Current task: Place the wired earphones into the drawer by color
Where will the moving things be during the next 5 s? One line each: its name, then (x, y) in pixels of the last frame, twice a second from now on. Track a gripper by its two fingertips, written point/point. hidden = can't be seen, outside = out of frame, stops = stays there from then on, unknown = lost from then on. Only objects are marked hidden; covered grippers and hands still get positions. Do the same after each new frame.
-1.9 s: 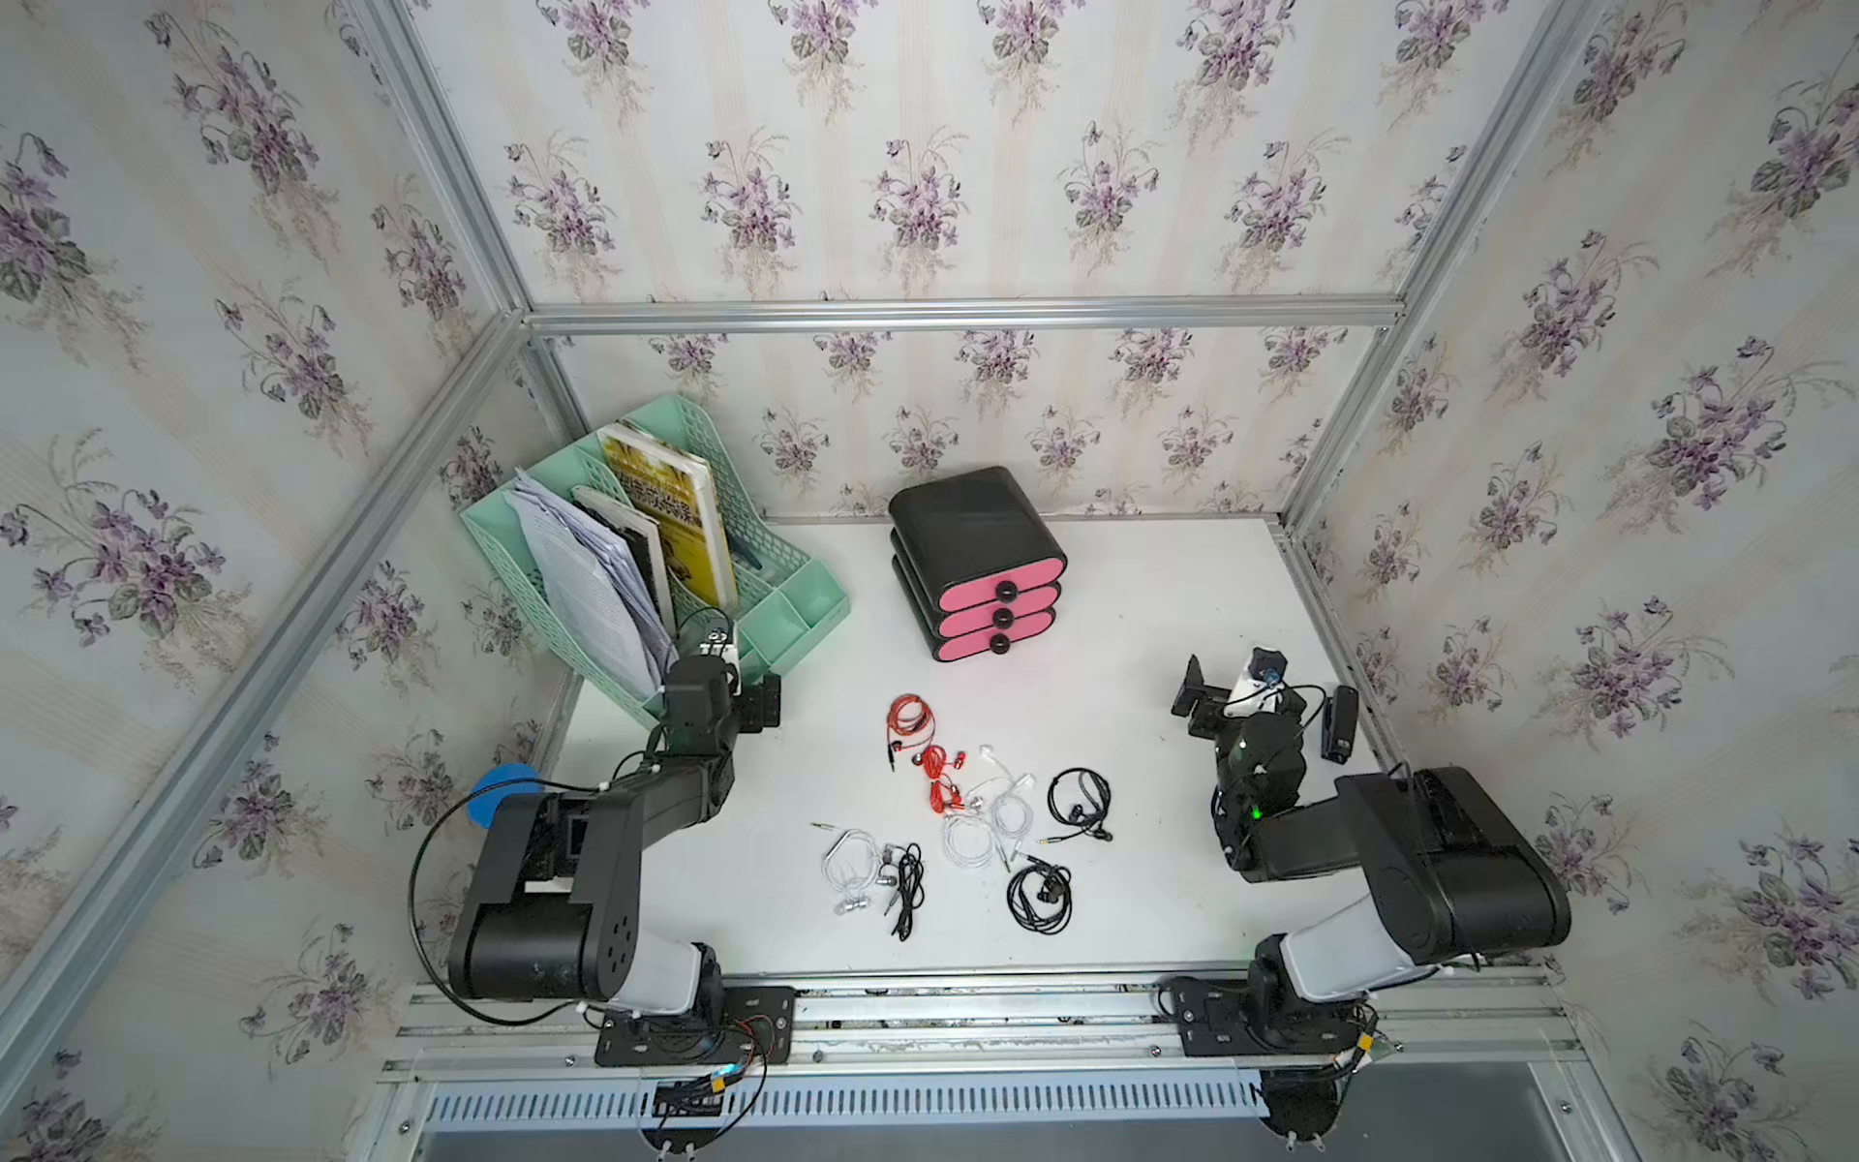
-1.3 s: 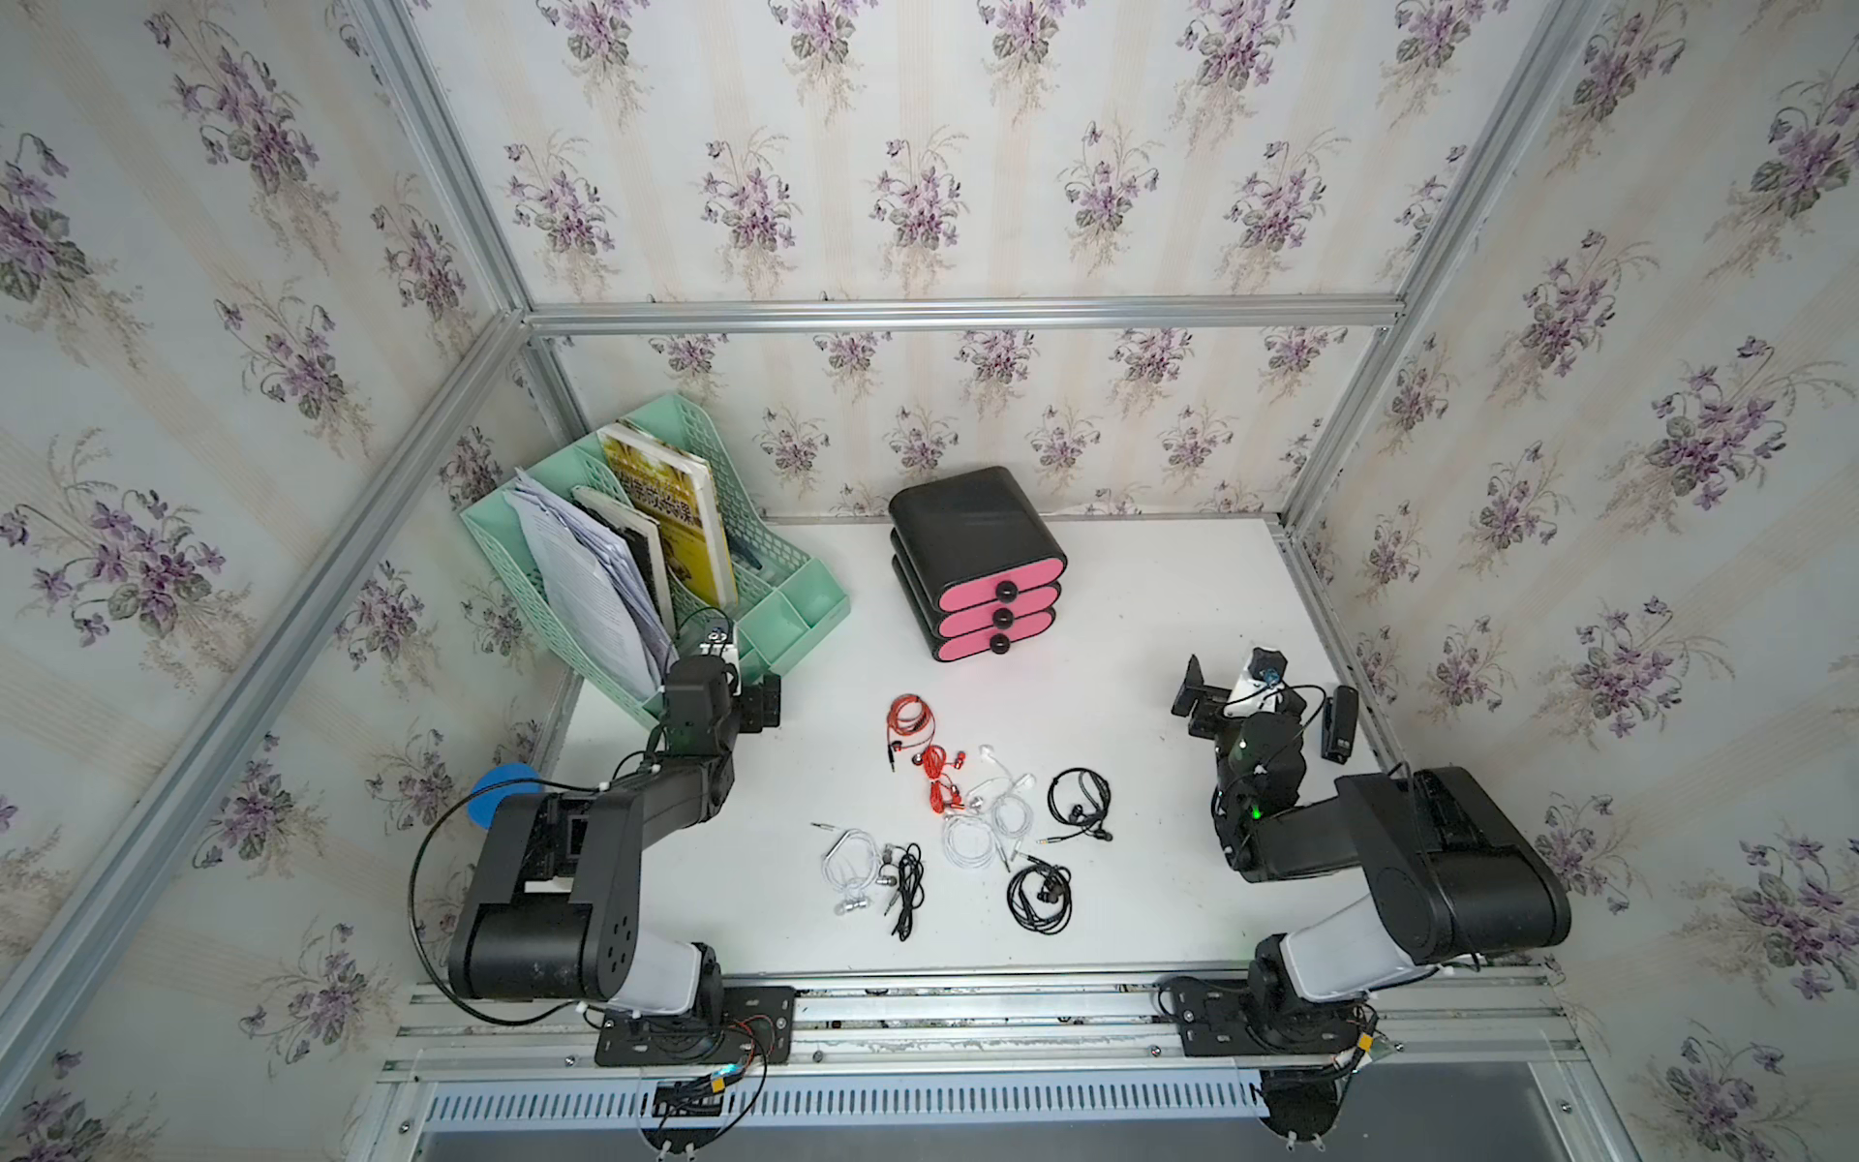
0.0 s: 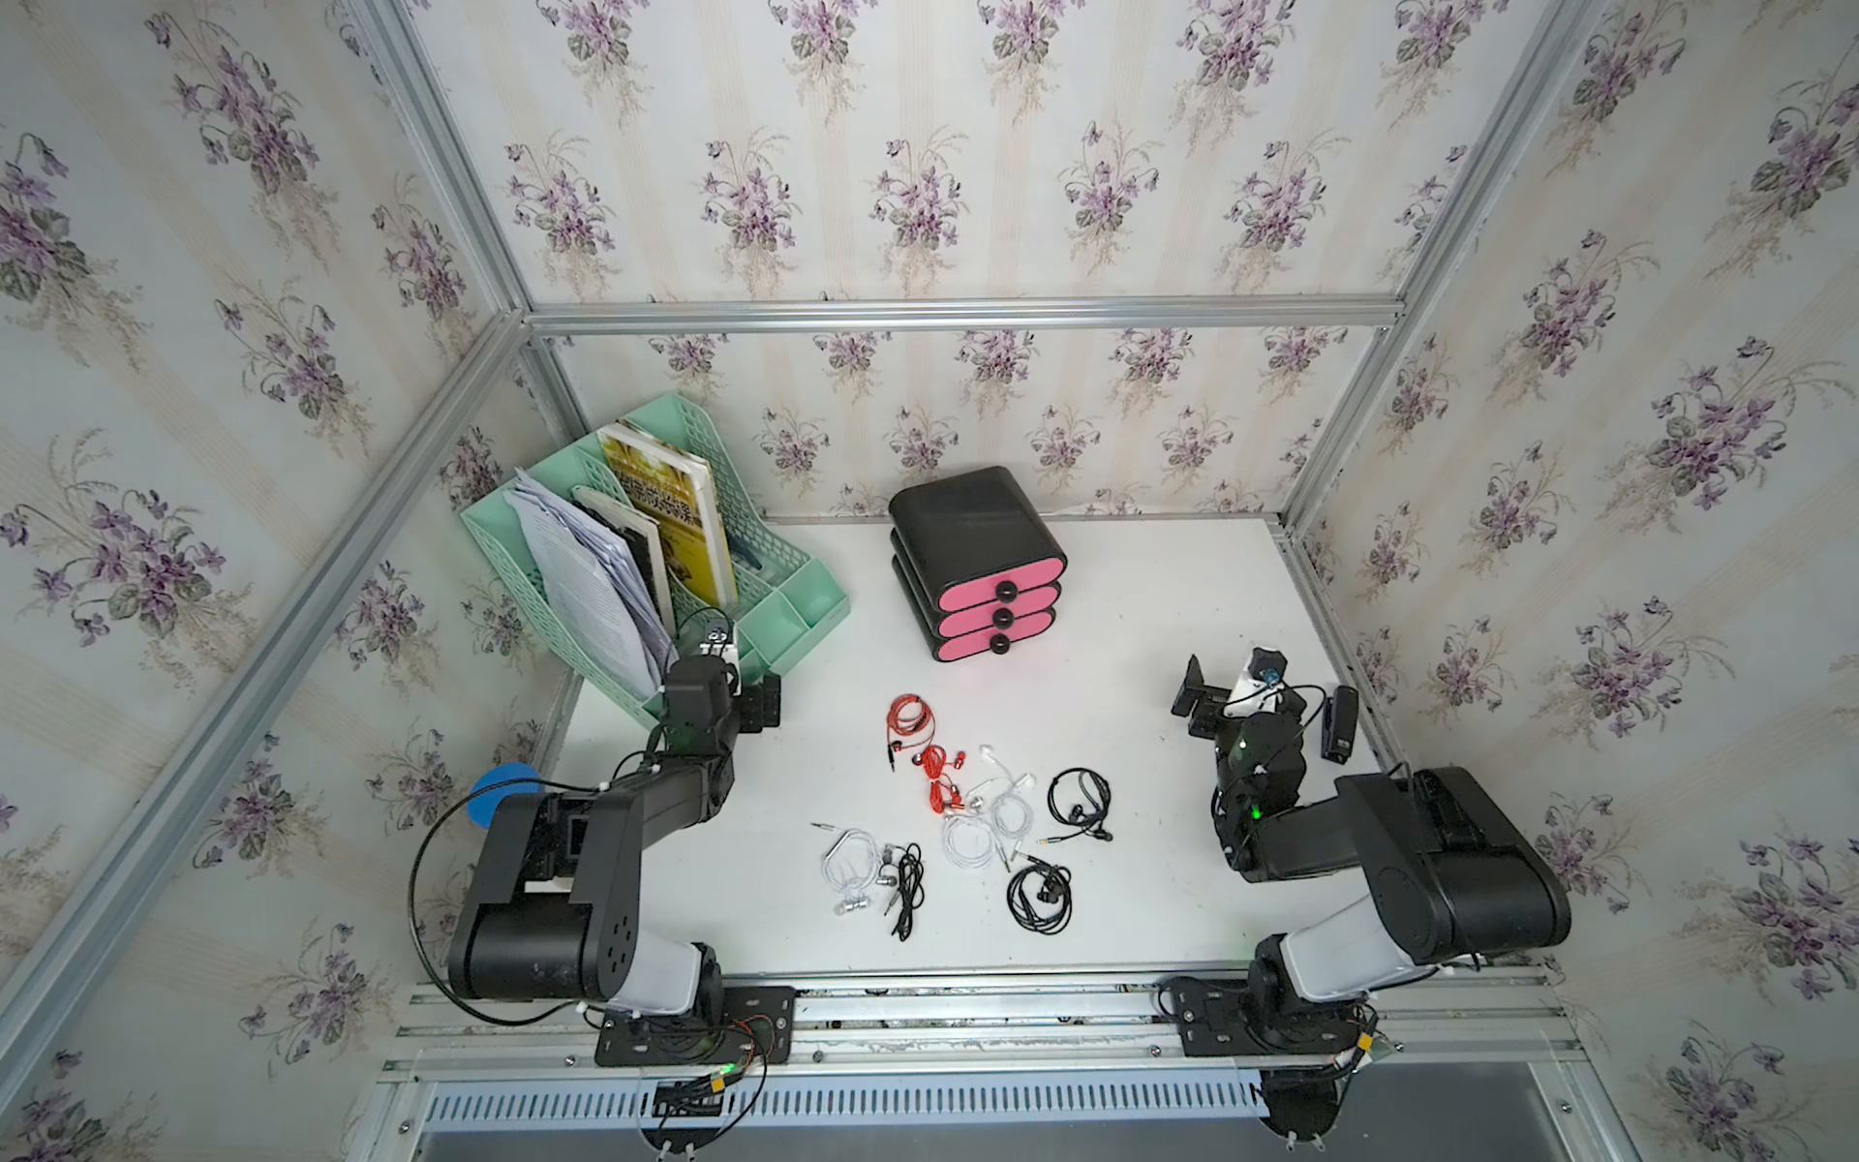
robot's left gripper: (699, 674)/(769, 676) (694, 657)/(766, 658) (685, 636)/(758, 621) (745, 645)/(809, 637) (831, 646)/(890, 649) (858, 623)/(919, 617) stops
robot's right gripper: (1195, 660)/(1269, 674) (1198, 655)/(1273, 669) (1203, 609)/(1274, 630) (1137, 616)/(1192, 622) (1053, 596)/(1097, 597) (1013, 593)/(1048, 603) (1002, 593)/(1026, 603) (996, 588)/(1015, 596) (995, 587)/(1013, 594) (996, 588)/(1011, 594) (1008, 603)/(1023, 610)

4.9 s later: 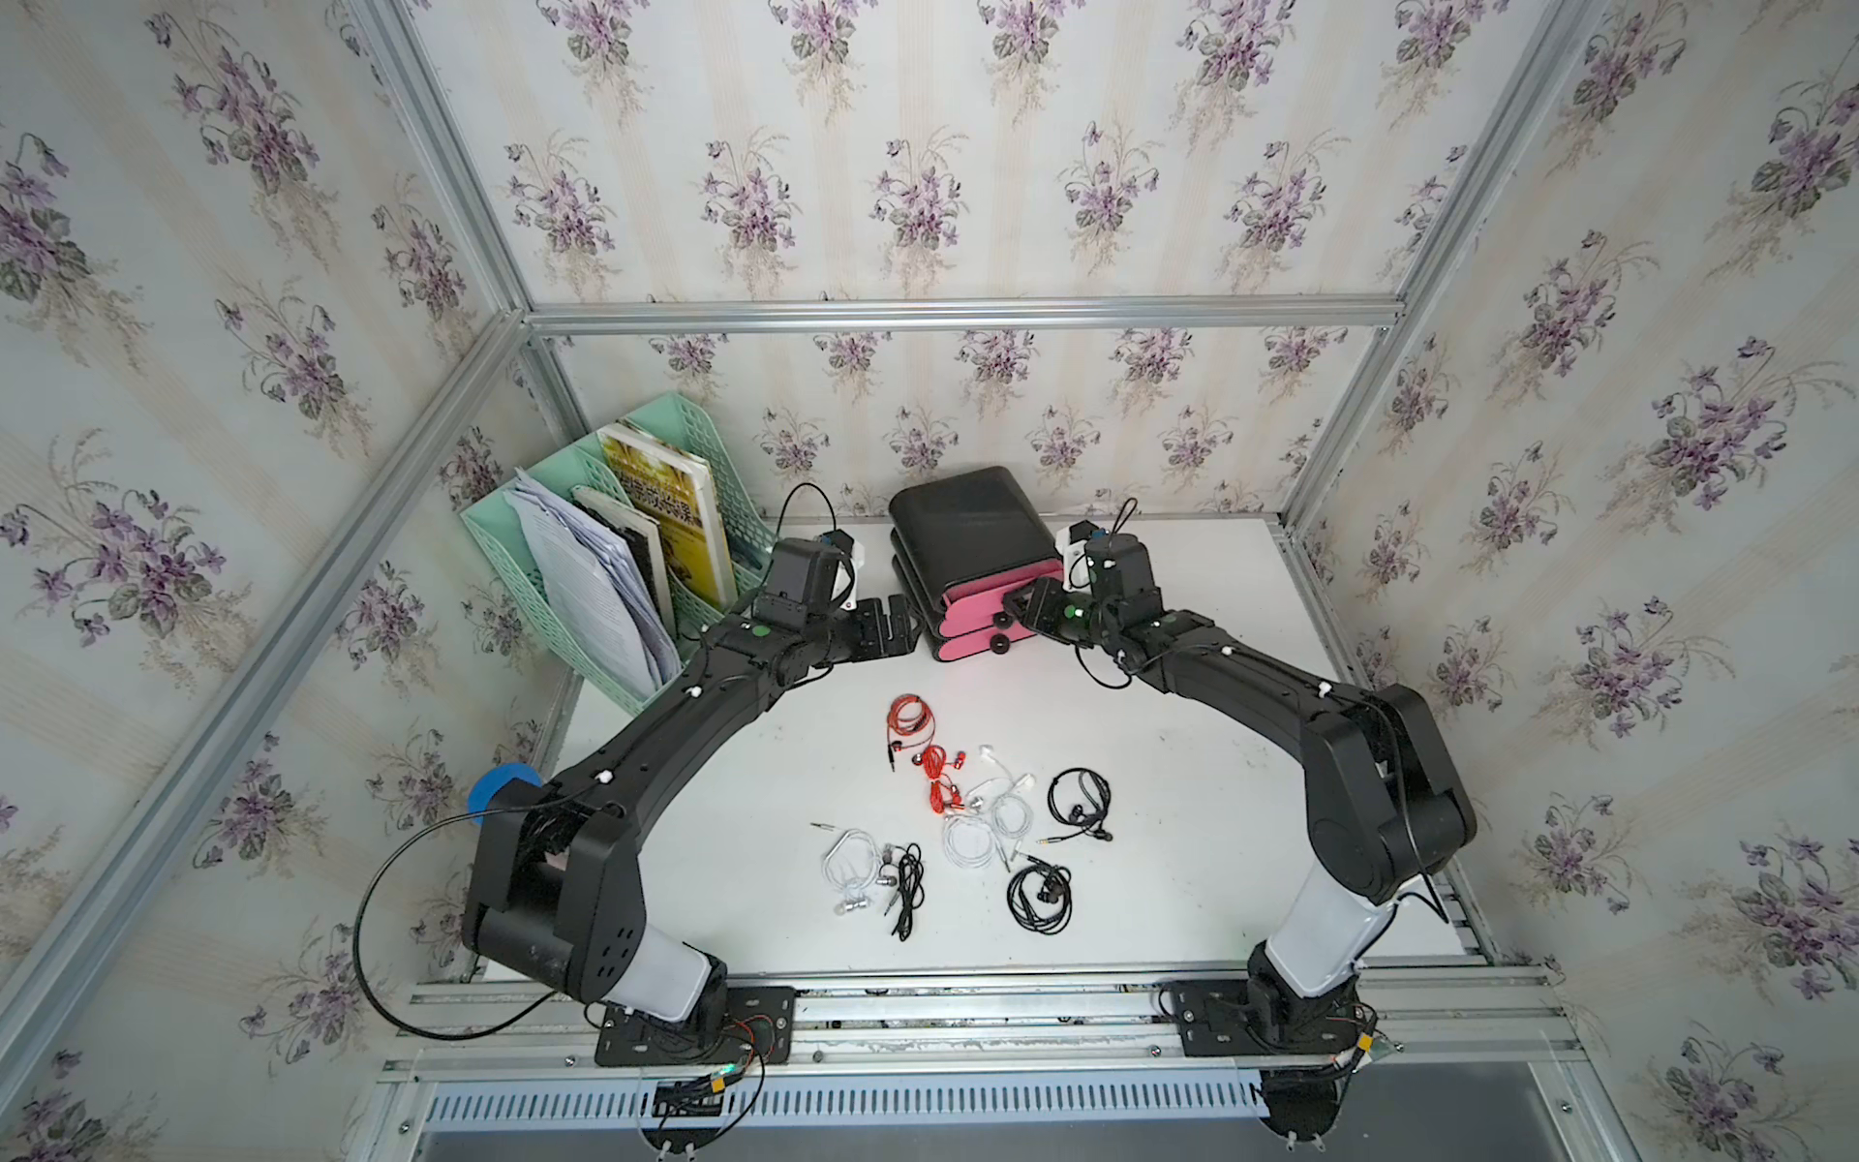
coiled red earphones: (909, 723) (909, 723) (909, 723) (909, 723) (909, 723) (909, 723) (909, 723) (909, 723) (909, 723) (904, 701) (897, 673)
robot's left gripper: (863, 632)/(924, 622) (860, 636)/(922, 626) (859, 641)/(921, 630) (857, 661)/(921, 654) (855, 699)/(920, 699) (863, 696)/(923, 700) (873, 702)/(912, 706) (880, 711)/(906, 714) (890, 711)/(902, 712) (893, 708)/(895, 708) (875, 674)/(877, 674)
robot's right gripper: (1005, 599)/(1021, 606) (1019, 620)/(1034, 627) (1027, 637)/(1042, 643) (1025, 641)/(1051, 650) (1047, 670)/(1083, 675) (1078, 693)/(1115, 693) stops

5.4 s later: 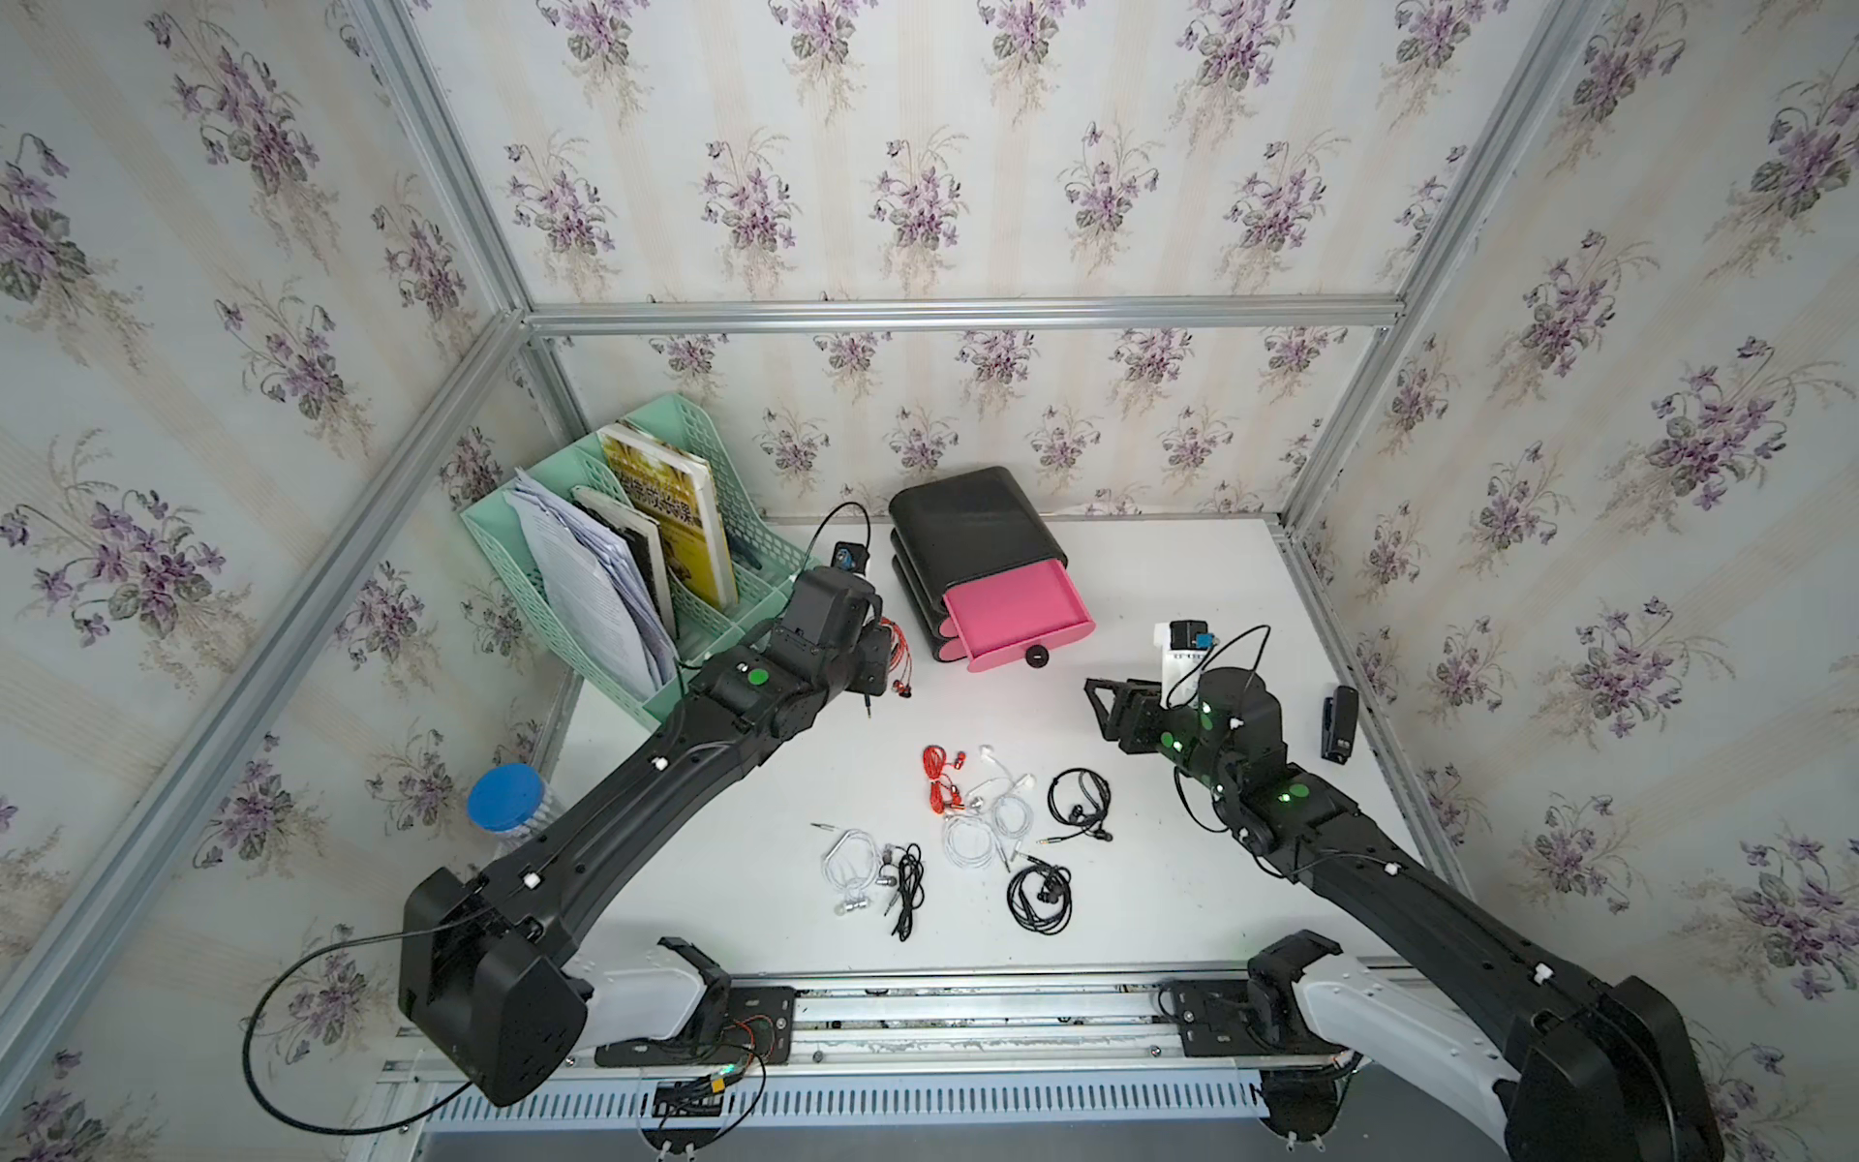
coiled red earphones: (892, 651) (927, 607) (969, 584) (1005, 596) (1022, 604) stops
robot's left gripper: (866, 637)/(868, 637) (893, 594)/(895, 594) (950, 566)/(952, 567) (988, 577)/(991, 578) (982, 575)/(1015, 586) (923, 571)/(996, 591) (856, 681)/(930, 693) (883, 761)/(950, 761) (905, 778)/(948, 773) (922, 780)/(949, 777) (933, 779)/(947, 777)
robot's right gripper: (1088, 684)/(1126, 684) (1093, 677)/(1131, 678) (1103, 675)/(1142, 677) (1112, 681)/(1152, 682) (1116, 683)/(1157, 684) (1089, 693)/(1124, 689) (1062, 729)/(1095, 726) (1078, 714)/(1113, 716) stops

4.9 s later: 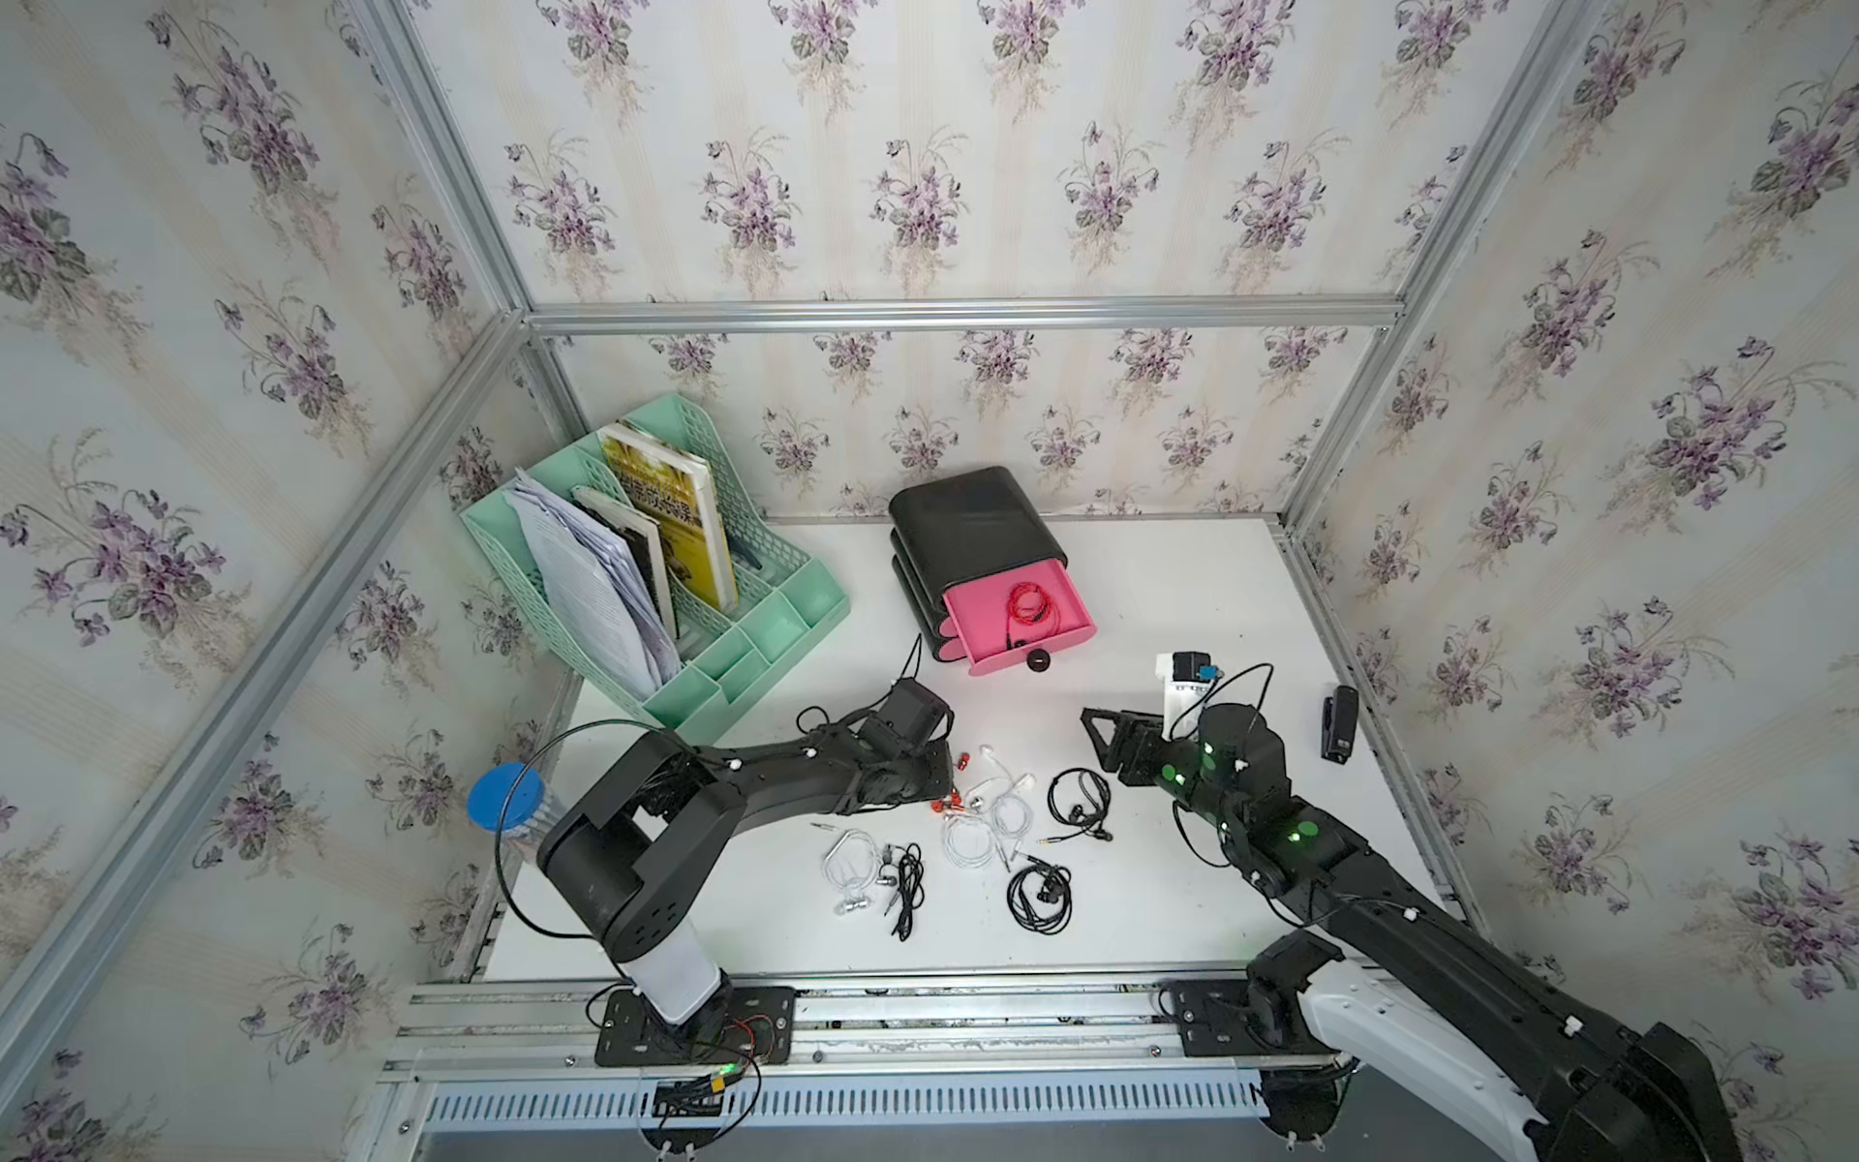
bundled red earphones: (944, 781) (947, 781) (941, 764) (944, 696) (961, 631) (991, 613) stops
robot's left gripper: (931, 780)/(947, 778) (937, 778)/(944, 777) (932, 755)/(938, 755) (922, 711)/(928, 711) (961, 625)/(967, 627) (1000, 596)/(1005, 597) (989, 600)/(1005, 605) (963, 581)/(1016, 596) (900, 624)/(972, 641) (871, 658)/(944, 673) (863, 672)/(936, 684)
robot's right gripper: (1085, 713)/(1120, 716) (1086, 713)/(1121, 715) (1086, 713)/(1121, 715) (1088, 710)/(1124, 712) (1091, 706)/(1127, 709) (1097, 702)/(1133, 704) (1096, 698)/(1134, 701) (1077, 674)/(1117, 680) (1058, 661)/(1098, 671) (1054, 660)/(1093, 671) (1051, 645)/(1090, 657)

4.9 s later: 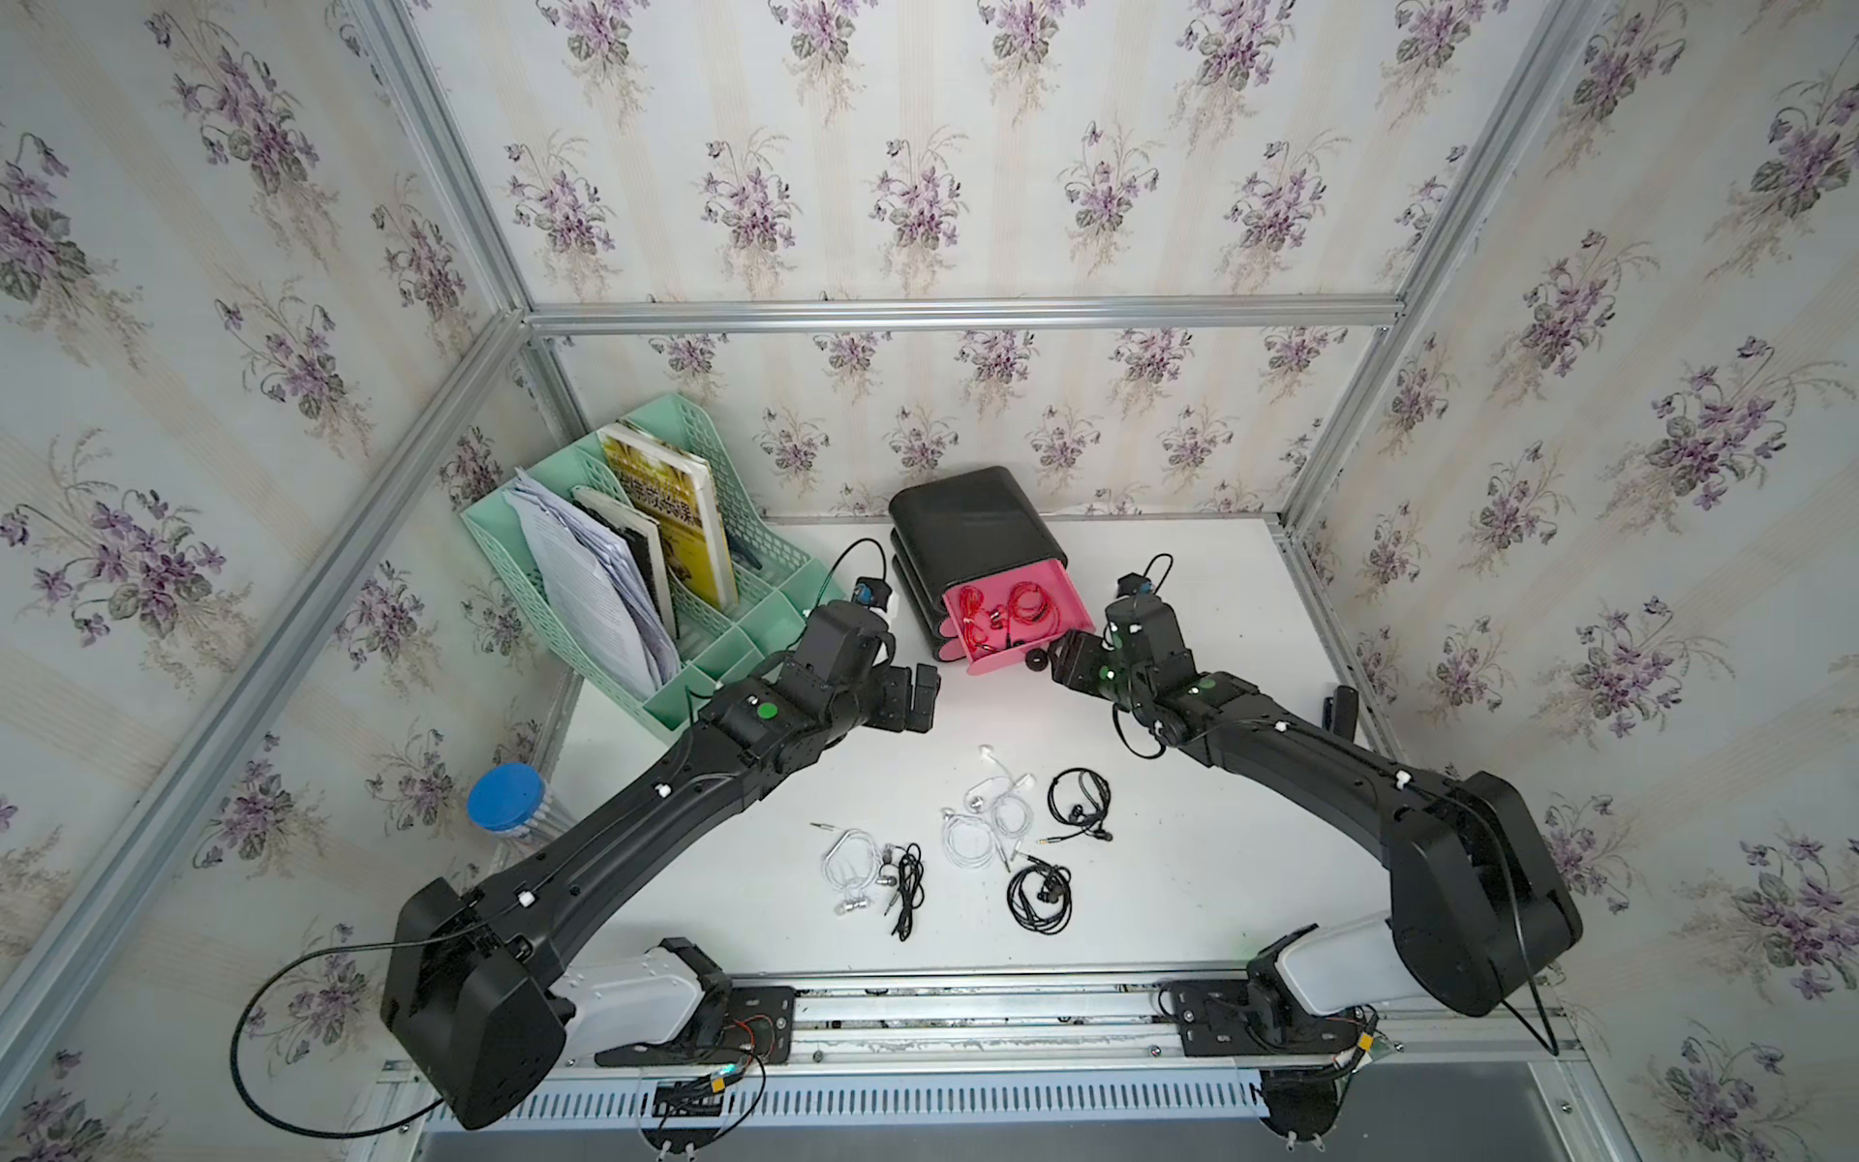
pink top drawer: (1017, 616) (1014, 607) (1005, 593) (993, 572) stops
robot's right gripper: (1051, 647)/(1091, 659) (1045, 632)/(1084, 645) (1030, 607)/(1068, 619) (1019, 585)/(1055, 598) (1019, 586)/(1055, 599) (1037, 618)/(1071, 625) (1010, 624)/(1037, 628) (996, 620)/(1017, 624) stops

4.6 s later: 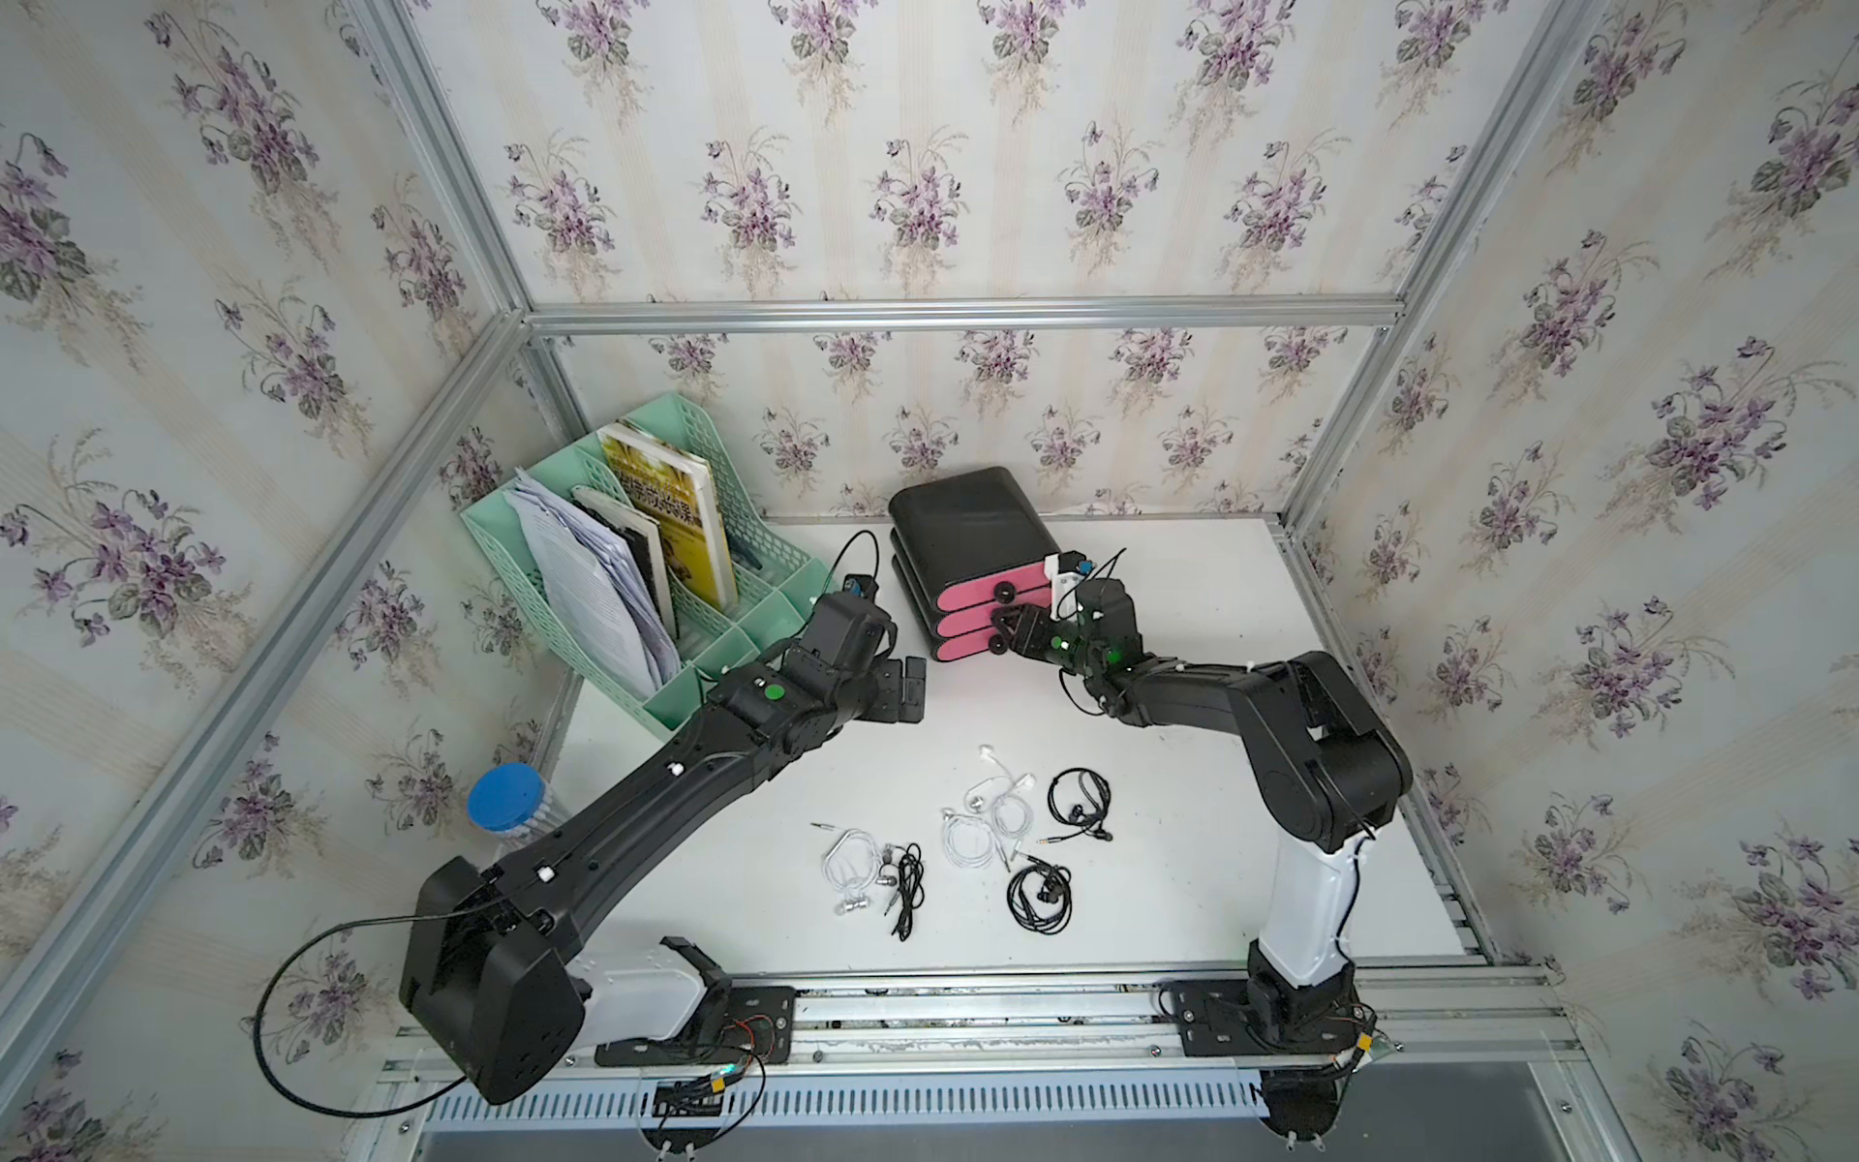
pink middle drawer: (990, 598) (994, 604) (998, 611) (1002, 622) stops
robot's left gripper: (847, 671)/(921, 678) (844, 673)/(919, 679) (844, 674)/(918, 680) (843, 677)/(917, 683) (841, 680)/(915, 685) (840, 680)/(915, 685) (840, 681)/(914, 686) (832, 701)/(906, 707) (794, 792)/(870, 797) (803, 842)/(858, 849) (819, 851)/(855, 857)
robot's right gripper: (994, 615)/(1009, 619) (994, 615)/(1008, 619) (1002, 629)/(1016, 633) (1010, 647)/(1025, 650) (1018, 659)/(1033, 662) (1021, 664)/(1036, 668) (1019, 660)/(1039, 664) (1033, 669)/(1060, 672) (1056, 711)/(1087, 713) stops

